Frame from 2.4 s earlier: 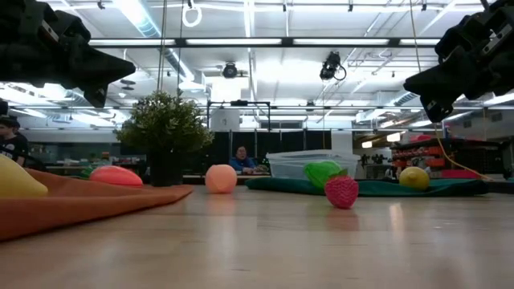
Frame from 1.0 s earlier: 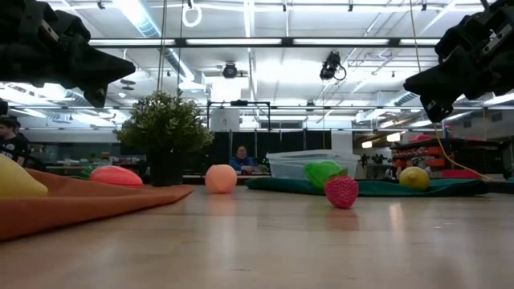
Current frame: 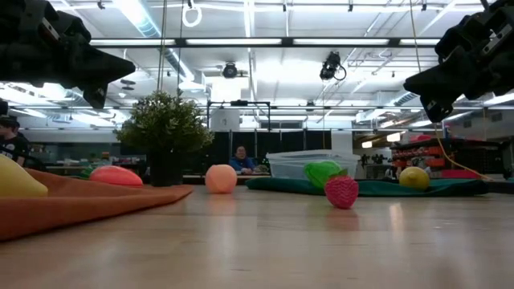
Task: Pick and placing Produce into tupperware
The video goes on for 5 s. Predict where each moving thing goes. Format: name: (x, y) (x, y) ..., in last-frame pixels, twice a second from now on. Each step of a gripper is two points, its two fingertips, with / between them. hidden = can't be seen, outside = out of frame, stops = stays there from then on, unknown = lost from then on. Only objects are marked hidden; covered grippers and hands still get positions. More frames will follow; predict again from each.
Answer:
robot's left gripper: (134, 69)/(132, 67) (133, 67)/(133, 66) (138, 58)/(137, 57) (128, 27)/(128, 26) outside outside outside outside outside outside outside
robot's right gripper: (406, 85)/(406, 85) (404, 75)/(404, 75) (391, 69)/(391, 69) (390, 61)/(390, 61) (404, 18)/(404, 18) outside outside (372, 26)/(372, 26) (378, 81)/(378, 81) (402, 103)/(402, 103) (417, 134)/(417, 134)

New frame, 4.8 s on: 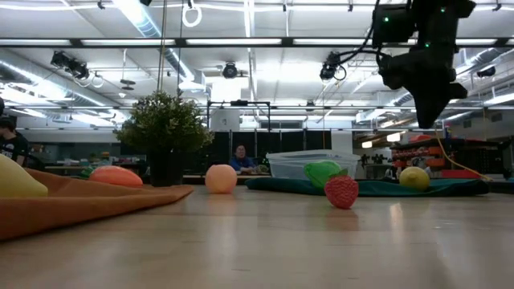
yellow lemon: (414, 179) (414, 179) (414, 179) (414, 179) (414, 179) (414, 179) (414, 179) (408, 169) (401, 158) (372, 126) (333, 102)
robot's right gripper: (423, 128)/(423, 128) (399, 131)/(399, 131) (384, 131)/(392, 136) (392, 153)/(424, 158) (389, 169)/(418, 169) (388, 182)/(418, 181) (395, 186)/(424, 184) (400, 186)/(419, 184) (395, 173)/(413, 173) (360, 123)/(377, 130) (320, 98)/(333, 106)

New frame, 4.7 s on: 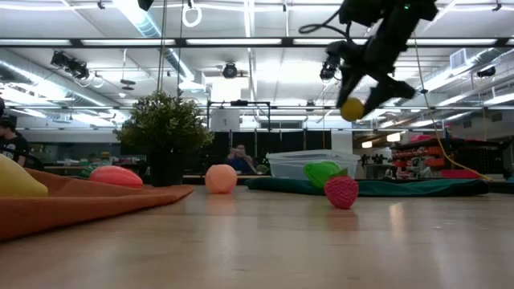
yellow lemon: (352, 109) (321, 98) (310, 123) (309, 140) (316, 152) (322, 164) (325, 170) (327, 171) (330, 172) (334, 173) (336, 173)
robot's right gripper: (338, 107)/(353, 116) (309, 96)/(322, 103) (292, 116)/(303, 123) (304, 149)/(315, 152) (310, 159)/(320, 162) (310, 166)/(320, 168) (312, 172)/(322, 174) (312, 172)/(322, 174) (311, 172)/(324, 174) (315, 136)/(327, 141) (330, 106)/(339, 113)

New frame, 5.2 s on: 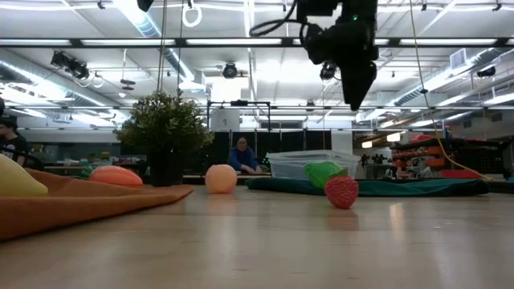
green toy vegetable: (324, 174) (324, 174) (324, 174) (324, 174) (324, 174) (325, 175) (326, 175) (323, 167) (300, 129) (292, 117) (304, 130)
robot's right gripper: (350, 103)/(354, 109) (434, 108)/(430, 116) (396, 118)/(385, 125) (334, 129)/(313, 129) (341, 155)/(315, 153) (342, 180)/(315, 177) (338, 182)/(318, 179) (342, 181)/(326, 179) (297, 120)/(287, 121) (293, 121)/(293, 121) (301, 126)/(309, 128)

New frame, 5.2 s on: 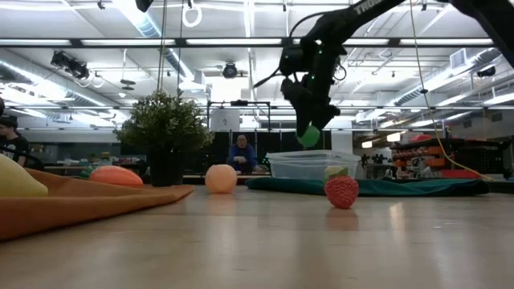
green toy vegetable: (308, 136) (316, 164) (319, 171) (318, 171) (310, 174) stops
robot's right gripper: (300, 135)/(309, 139) (306, 167)/(315, 168) (307, 174)/(315, 175) (306, 173)/(315, 173) (306, 162)/(317, 163) (303, 108)/(314, 114) (307, 74)/(319, 84) (308, 50)/(322, 64) (363, 52)/(372, 67) (457, 51)/(455, 77) (430, 132)/(454, 154)

